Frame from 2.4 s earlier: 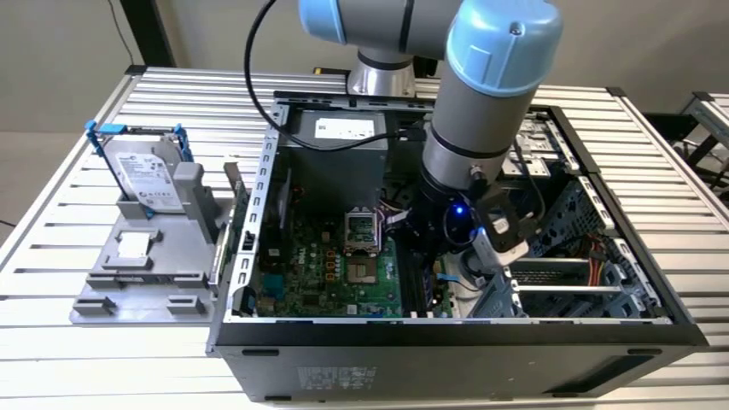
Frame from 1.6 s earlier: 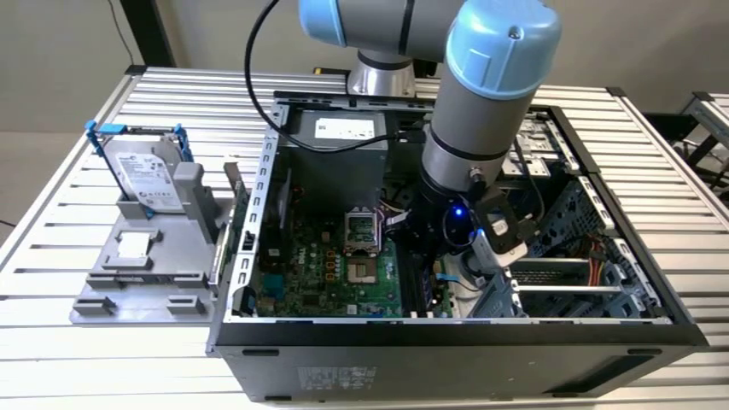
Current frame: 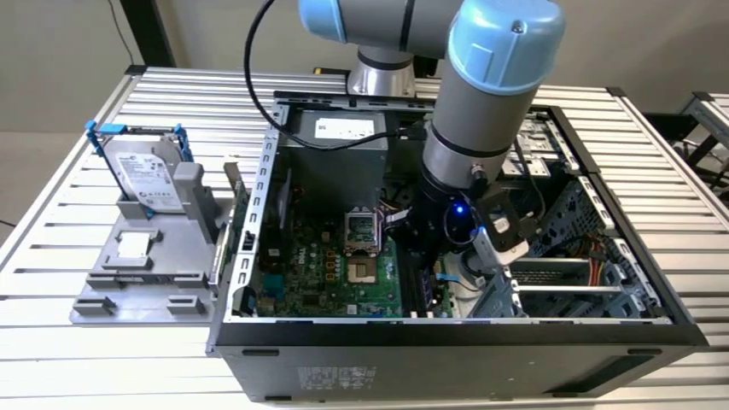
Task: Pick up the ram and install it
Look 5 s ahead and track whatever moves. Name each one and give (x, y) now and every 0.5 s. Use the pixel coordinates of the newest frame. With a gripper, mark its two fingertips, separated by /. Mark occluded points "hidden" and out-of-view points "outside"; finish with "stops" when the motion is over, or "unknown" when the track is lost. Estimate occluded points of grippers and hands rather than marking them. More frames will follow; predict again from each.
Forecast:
gripper: (457, 259)/(395, 258) (462, 250)/(397, 248) (464, 245)/(398, 243) (429, 249)/(429, 249) stops

